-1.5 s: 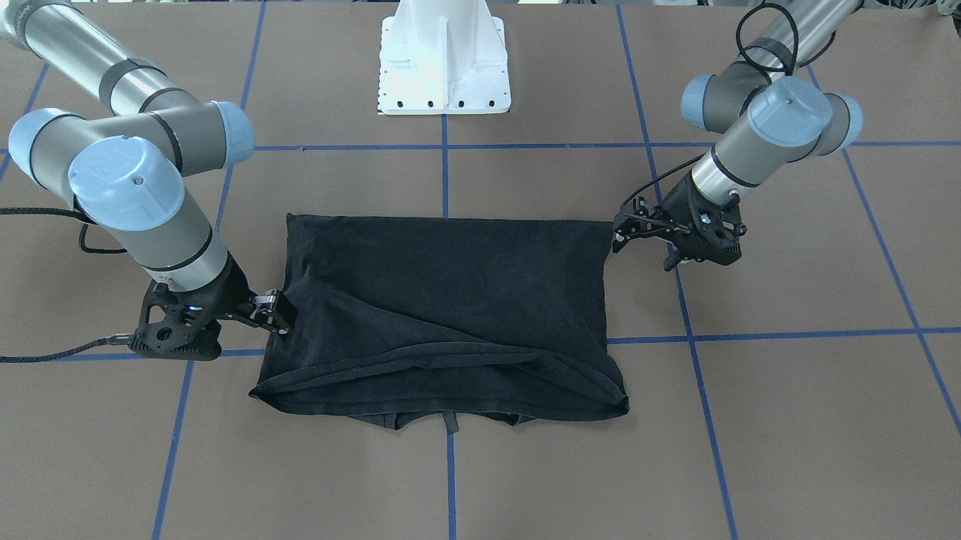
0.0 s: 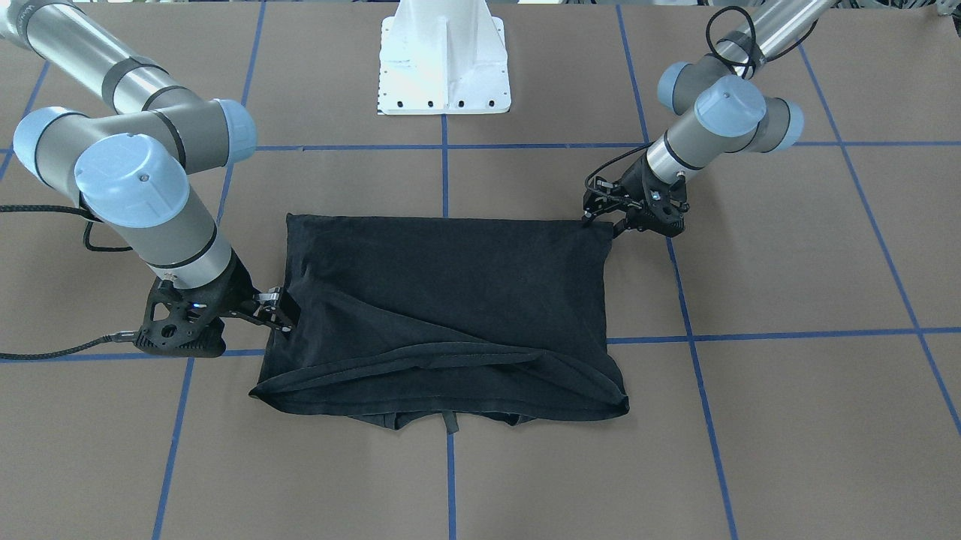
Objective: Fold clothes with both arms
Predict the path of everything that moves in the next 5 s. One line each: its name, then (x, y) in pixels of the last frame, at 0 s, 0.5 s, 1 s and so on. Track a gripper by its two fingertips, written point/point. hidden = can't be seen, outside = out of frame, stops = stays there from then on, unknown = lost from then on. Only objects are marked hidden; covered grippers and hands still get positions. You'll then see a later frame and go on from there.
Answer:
black garment: (447, 318) (447, 318) (463, 325) (487, 337) (514, 365) (531, 380) (544, 386) stops
robot's left gripper: (612, 236)/(581, 224) (595, 231)/(593, 230) (606, 237)/(604, 237) (665, 293)/(663, 293) (698, 394)/(696, 394) (726, 480)/(724, 479) (766, 477)/(727, 467) (788, 438)/(727, 417) (790, 430)/(729, 410) stops
robot's right gripper: (286, 335)/(224, 333) (287, 335)/(226, 332) (291, 333)/(230, 330) (294, 331)/(233, 329) (300, 329)/(240, 327) (304, 328)/(243, 326) (335, 328)/(276, 330) (425, 372)/(368, 370) (454, 386)/(401, 383) (448, 386)/(409, 384) (438, 386)/(424, 386)

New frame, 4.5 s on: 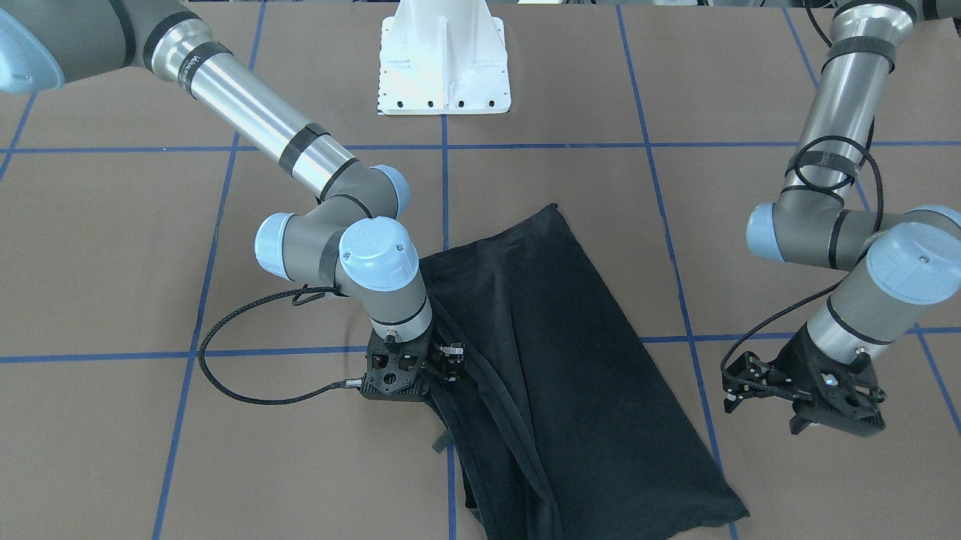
black garment: (551, 390) (548, 389) (545, 388) (532, 383) (510, 376) (487, 368) (476, 365) stops
robot's right gripper: (448, 385)/(409, 384) (437, 386)/(426, 386) (432, 380)/(428, 380) (398, 348)/(395, 348) (378, 308)/(375, 308) (376, 302)/(368, 303) (409, 297)/(367, 297) (436, 251)/(382, 254) (430, 205)/(382, 216) (414, 211)/(376, 225) (404, 215)/(386, 222)

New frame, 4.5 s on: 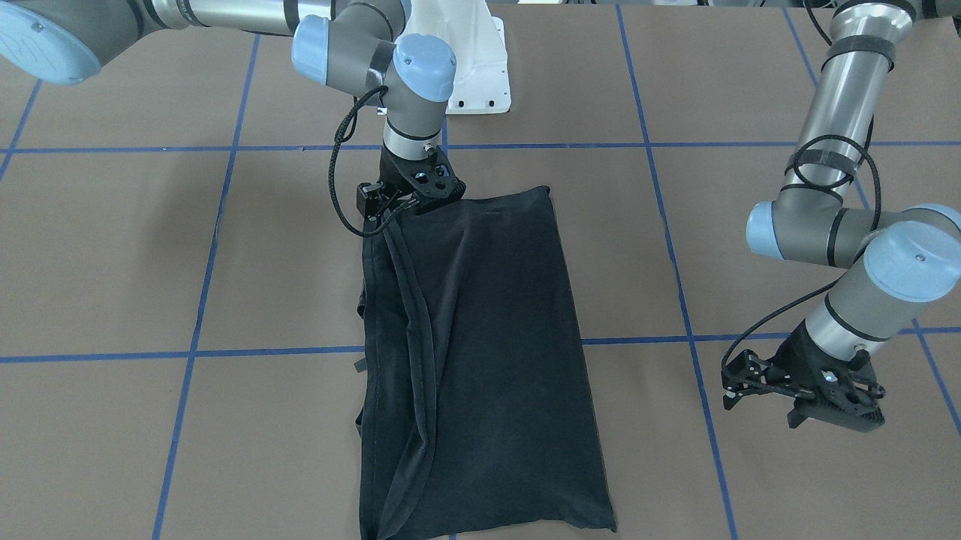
black garment: (476, 365) (476, 365) (476, 365) (476, 365) (476, 365) (476, 364) (469, 360) (463, 356) stops
robot's left gripper: (787, 423)/(727, 406) (787, 423)/(727, 406) (787, 423)/(728, 406) (787, 423)/(727, 406) (787, 423)/(727, 406) (786, 423)/(727, 406) (785, 423)/(726, 406) (785, 423)/(725, 406) (767, 412)/(710, 398) (683, 312)/(635, 301) (583, 226)/(542, 219)
robot's right gripper: (414, 211)/(376, 226) (402, 215)/(387, 221) (400, 215)/(387, 220) (395, 219)/(385, 223) (388, 223)/(388, 223) (381, 219)/(381, 219) (343, 203)/(343, 203) (340, 200)/(334, 202) (356, 211)/(316, 221) (371, 223)/(317, 229) (358, 234)/(305, 240)

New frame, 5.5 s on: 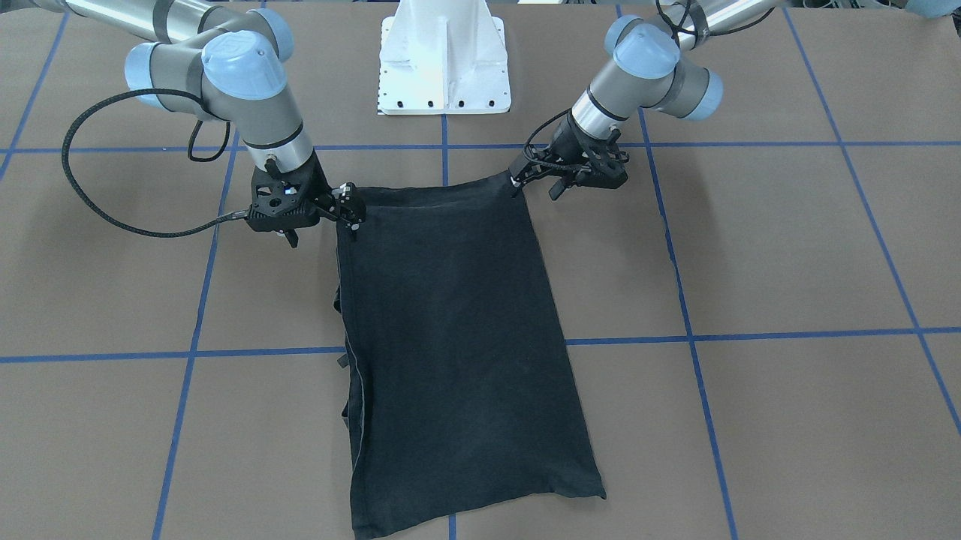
robot's left gripper: (548, 199)/(510, 195) (526, 186)/(492, 182) (513, 185)/(489, 183) (512, 186)/(491, 185) (513, 187)/(494, 186) (504, 185)/(504, 185) (507, 166)/(507, 166) stops
robot's right gripper: (353, 239)/(299, 245) (353, 240)/(299, 245) (353, 239)/(299, 245) (353, 239)/(300, 245) (354, 239)/(300, 244) (353, 239)/(299, 244) (372, 220)/(321, 223) (375, 223)/(327, 223) (374, 233)/(332, 231) (384, 239)/(346, 237) (382, 240)/(357, 237)

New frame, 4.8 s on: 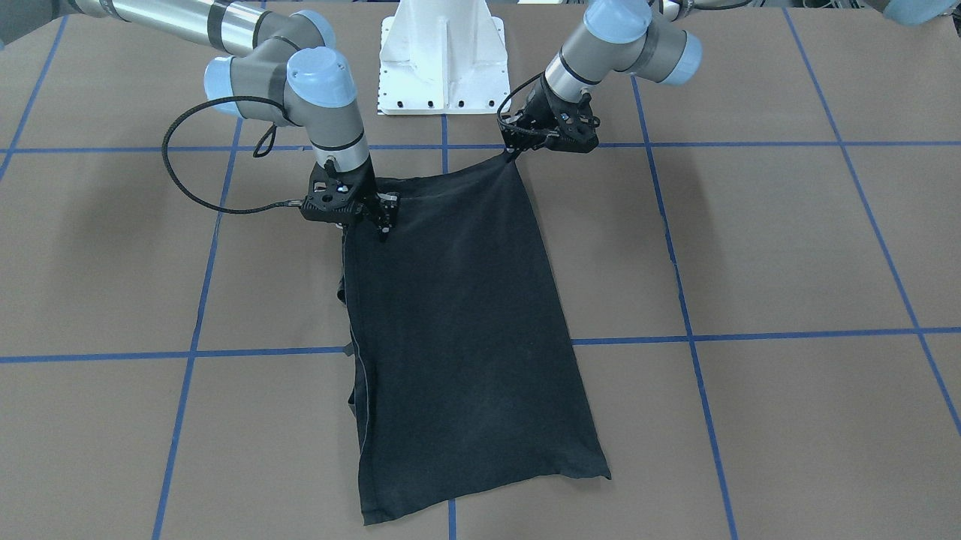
black garment: (461, 339) (463, 338) (459, 323) (446, 282) (437, 262) (435, 273) (432, 285) (430, 307) (427, 325) (424, 332) (420, 339)
robot's left gripper: (506, 161)/(506, 161) (506, 161)/(505, 161) (505, 159)/(505, 159) (505, 137)/(504, 137) (511, 89)/(510, 89) (511, 128)/(510, 128) (518, 205)/(518, 205) (526, 288)/(525, 288) (537, 345)/(537, 345) (524, 373)/(523, 373) (521, 395)/(520, 395)
robot's right gripper: (384, 240)/(351, 237) (371, 238)/(370, 238) (377, 227)/(376, 227) (383, 176)/(382, 176) (373, 120)/(372, 120) (363, 151)/(362, 151) (370, 212)/(369, 212) (358, 253)/(357, 253) (359, 302)/(357, 302) (353, 335)/(352, 334) (349, 341)/(348, 341)

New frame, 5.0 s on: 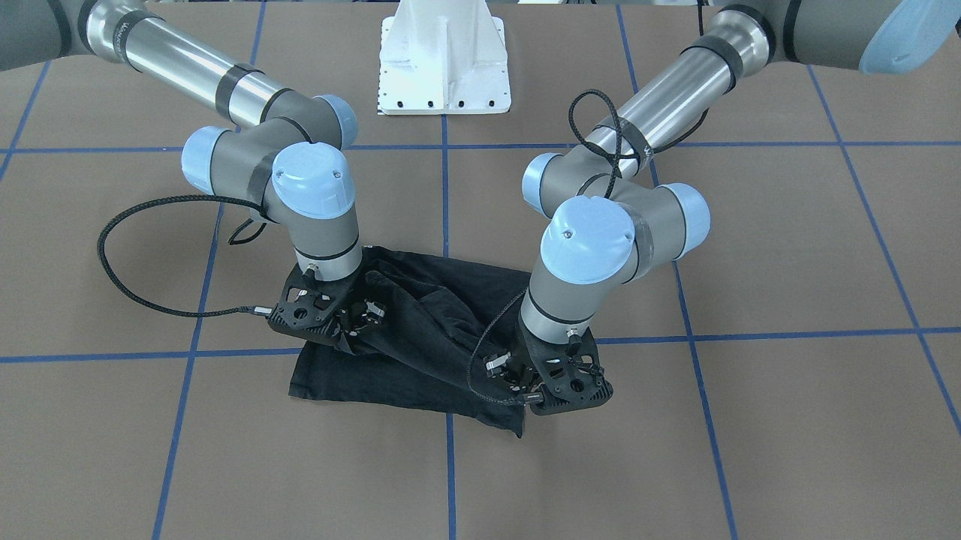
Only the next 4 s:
black garment: (420, 339) (421, 340) (422, 341) (422, 342) (421, 342) (421, 342) (415, 353) (404, 375) (402, 378)
robot's left gripper: (520, 393)/(519, 393) (560, 411)/(517, 417) (620, 391)/(559, 385) (636, 383)/(576, 376) (642, 378)/(583, 370) stops
robot's right gripper: (350, 340)/(348, 340) (360, 353)/(331, 347) (398, 319)/(338, 314) (431, 260)/(374, 261) (437, 257)/(386, 260) (426, 294)/(420, 294) (397, 329)/(397, 329) (388, 347)/(371, 347) (405, 351)/(355, 350)

